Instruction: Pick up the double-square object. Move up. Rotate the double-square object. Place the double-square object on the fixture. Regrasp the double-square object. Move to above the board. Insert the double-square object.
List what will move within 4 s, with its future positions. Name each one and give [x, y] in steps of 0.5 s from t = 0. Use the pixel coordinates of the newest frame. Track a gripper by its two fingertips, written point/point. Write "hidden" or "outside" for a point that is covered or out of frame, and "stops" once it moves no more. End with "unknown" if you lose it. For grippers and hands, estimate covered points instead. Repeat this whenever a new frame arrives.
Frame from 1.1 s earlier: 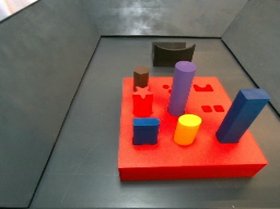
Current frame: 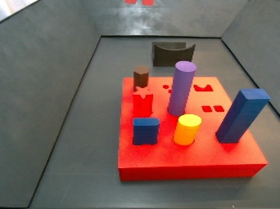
red double-square peg: [139, 0] [155, 0] [174, 0] [193, 5] [209, 19] [226, 30] [226, 58] [225, 78] [221, 85]
gripper: outside outside outside outside [222, 15]/[196, 15] [237, 21]/[211, 22] [240, 51]/[217, 52] [230, 79]/[210, 80] [229, 84]/[211, 85]

